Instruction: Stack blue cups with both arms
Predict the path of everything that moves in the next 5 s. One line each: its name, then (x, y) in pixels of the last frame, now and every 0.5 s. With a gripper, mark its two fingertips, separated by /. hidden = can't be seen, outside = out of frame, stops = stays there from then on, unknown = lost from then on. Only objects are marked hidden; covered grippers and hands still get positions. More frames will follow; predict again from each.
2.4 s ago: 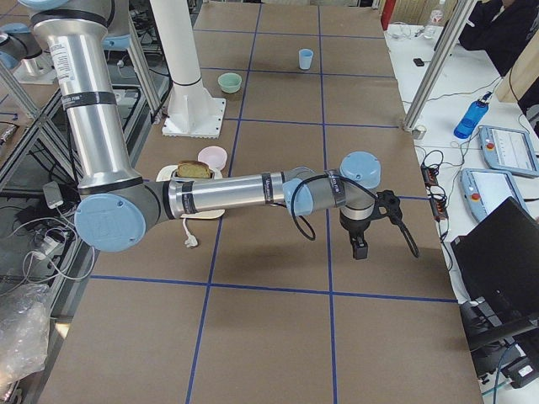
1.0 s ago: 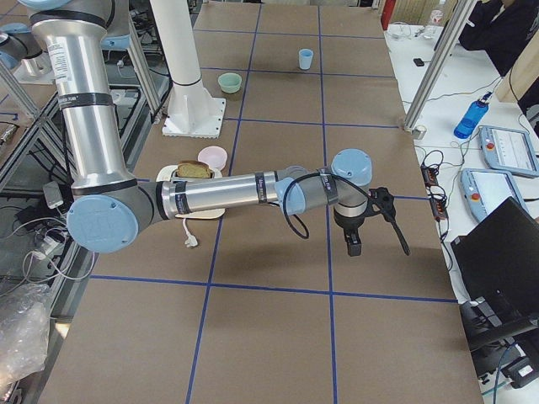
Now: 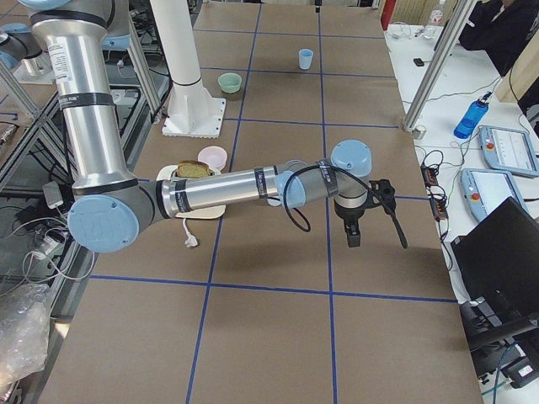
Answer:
light blue cup: (306, 59) (306, 59) (306, 59) (306, 59) (306, 59) (306, 59) (306, 59) (307, 59) (310, 60) (312, 64) (314, 68)
robot's left gripper: (319, 5)/(317, 11) (319, 24)/(318, 32) (319, 36)/(317, 44) (313, 44)/(311, 51) (311, 45)/(309, 52) (309, 47)/(307, 54) (308, 49)/(307, 54) (308, 53)/(308, 53) (310, 54)/(310, 54) (316, 53)/(316, 53) (315, 61)/(315, 61)
robot's right gripper: (347, 216)/(352, 244) (345, 213)/(351, 241) (345, 211)/(350, 238) (345, 210)/(351, 237) (345, 210)/(350, 237) (345, 210)/(350, 237) (346, 210)/(351, 237) (346, 209)/(351, 237) (341, 207)/(346, 234) (320, 199)/(324, 224) (306, 187)/(310, 210)

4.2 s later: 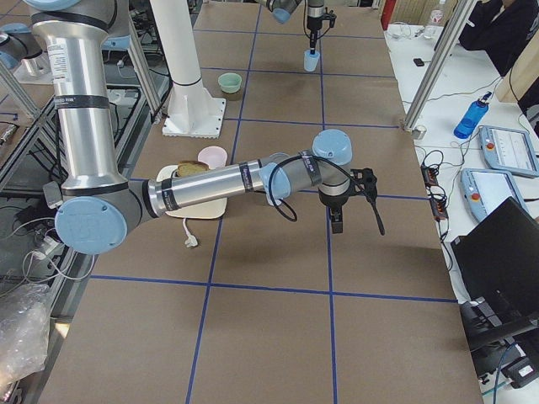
light blue cup: (312, 61) (313, 65) (314, 70) (314, 74) (313, 76) stops
light blue cup: (275, 194) (275, 194) (275, 194) (275, 194) (275, 194) (275, 194) (275, 194) (275, 193) (277, 190) (279, 187) (284, 182)
robot's left gripper: (312, 54)/(312, 54) (316, 54)/(316, 55) (315, 62)/(315, 63) (314, 67)/(314, 67) (313, 68)/(313, 68) (313, 69)/(313, 69) (313, 69)/(313, 69) (313, 69)/(313, 70) (312, 69)/(313, 70) (312, 70)/(312, 70) (309, 76)/(309, 77)
robot's right gripper: (334, 204)/(338, 231) (314, 196)/(318, 221) (303, 182)/(306, 205) (288, 178)/(290, 200) (280, 182)/(282, 202) (275, 185)/(277, 205) (274, 186)/(276, 206) (275, 187)/(278, 206) (276, 189)/(278, 206) (277, 195)/(277, 196) (290, 181)/(290, 182)

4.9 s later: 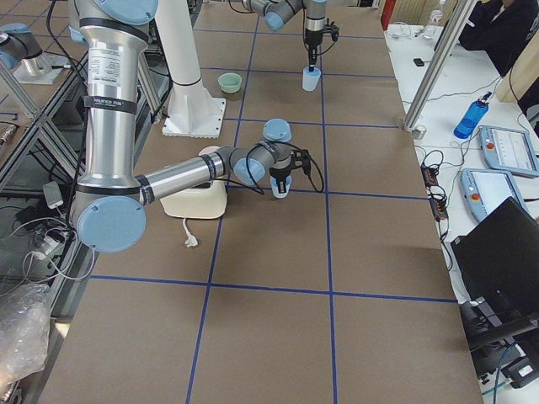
light blue cup: (311, 79) hidden hidden hidden hidden (291, 113) stops
light blue cup: (280, 185) (294, 171) (308, 157) (319, 145) (321, 138) (322, 132) (312, 112) (303, 97) (297, 90) (296, 92) (295, 95)
robot's left gripper: (311, 73)/(311, 73) (302, 91)/(302, 91) (294, 103)/(294, 103) (292, 105)/(293, 105) (293, 105)/(293, 106) (298, 85)/(298, 93) (316, 42)/(314, 49) (323, 20)/(318, 27) (323, 7)/(318, 14) outside/(322, 1) outside/(323, 0)
robot's right gripper: (285, 187)/(285, 188) (309, 162)/(309, 163) (318, 152)/(318, 152) (320, 150)/(320, 151) (320, 150)/(320, 151) (323, 139)/(323, 140) (311, 115)/(311, 115) (297, 98)/(297, 98) (296, 93)/(296, 94) (295, 98)/(295, 98) (294, 100)/(294, 100)

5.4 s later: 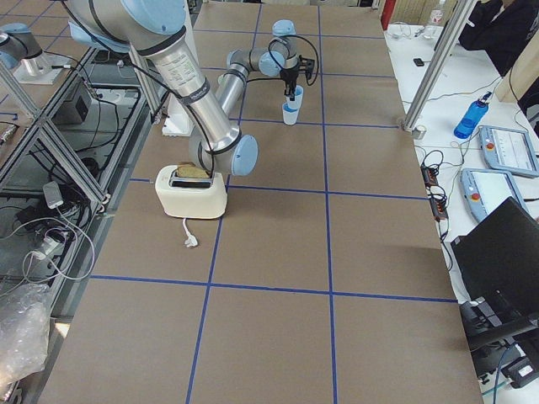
light blue cup: (294, 97) (292, 99) (291, 101) (291, 107) (291, 110) (291, 110) hidden hidden hidden (291, 110) (291, 110)
robot's left gripper: outside/(323, 0) outside/(323, 0) outside/(323, 1) outside/(323, 1) outside/(323, 1) outside/(321, 1) outside outside outside outside outside
robot's right gripper: (293, 100)/(293, 101) (290, 102)/(290, 102) (289, 104)/(289, 104) (289, 103)/(289, 104) (291, 96)/(288, 107) (313, 98)/(313, 113) (338, 136)/(343, 154) (337, 186)/(345, 207) (329, 205)/(338, 228) (330, 205)/(338, 228) (331, 209)/(336, 234)

